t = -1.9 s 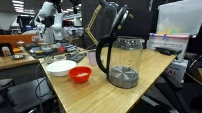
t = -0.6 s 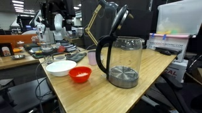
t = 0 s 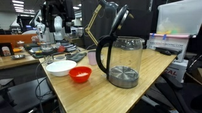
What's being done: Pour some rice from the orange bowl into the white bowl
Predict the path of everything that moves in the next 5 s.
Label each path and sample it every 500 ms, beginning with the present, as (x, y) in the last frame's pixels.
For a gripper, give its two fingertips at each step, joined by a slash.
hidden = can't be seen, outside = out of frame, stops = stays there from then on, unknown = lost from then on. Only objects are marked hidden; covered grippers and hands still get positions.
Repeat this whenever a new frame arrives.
gripper: (69, 32)/(54, 32) (66, 56)/(55, 50) (64, 65)/(55, 55) (64, 65)/(55, 55) (69, 67)/(62, 56) (78, 79)/(74, 66) (83, 88)/(79, 73) (82, 87)/(78, 72) (84, 90)/(82, 74) (81, 90)/(79, 74) (83, 87)/(81, 74)

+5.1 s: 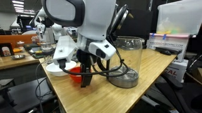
orange bowl: (80, 74) (80, 75) (80, 74) (81, 74) (81, 73) (82, 69) (79, 63) (76, 61) (75, 60) (74, 58) (69, 52)
gripper: (83, 87)/(81, 74) (82, 84)/(81, 79) (81, 80)/(81, 79) (83, 82)/(83, 81) (86, 79)/(85, 78) (89, 72)/(88, 72) (88, 62)/(87, 62) (83, 60)/(82, 60) (83, 59)/(82, 59) (83, 55)/(82, 55) (75, 50)/(74, 50)

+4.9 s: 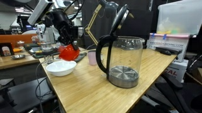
orange bowl: (69, 52) (70, 52) (71, 52) (72, 52) (72, 53) (72, 54) (69, 51) (68, 47) (67, 46) (67, 48) (67, 52)
gripper: (76, 50)/(75, 50) (75, 45)/(74, 45) (75, 44)/(74, 45) (76, 48)/(76, 49) (76, 49)/(75, 50) (76, 49)/(75, 50) (74, 43)/(74, 44) (69, 42)/(69, 43) (68, 39)/(68, 40) (67, 41)/(67, 42) (68, 44)/(68, 46)

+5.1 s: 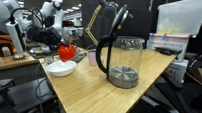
orange bowl: (67, 53) (65, 58) (69, 61) (70, 60) (69, 58) (72, 56) (76, 61) (75, 73) (73, 79) (72, 82) (72, 82)
gripper: (68, 46)/(68, 47) (67, 52)/(67, 53) (71, 59)/(71, 60) (71, 58)/(71, 59) (71, 58)/(70, 58) (74, 56)/(73, 56) (77, 63)/(77, 63) (72, 77)/(72, 76) (69, 83)/(69, 82) (67, 86)/(68, 85) (63, 90)/(70, 84)

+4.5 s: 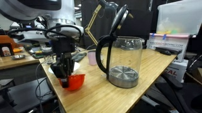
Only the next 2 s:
orange bowl: (72, 82) (72, 82) (73, 82) (73, 83) (75, 86)
gripper: (67, 86)/(68, 85) (63, 90)/(70, 83) (60, 93)/(70, 83) (60, 99)/(71, 87) (61, 103)/(72, 89)

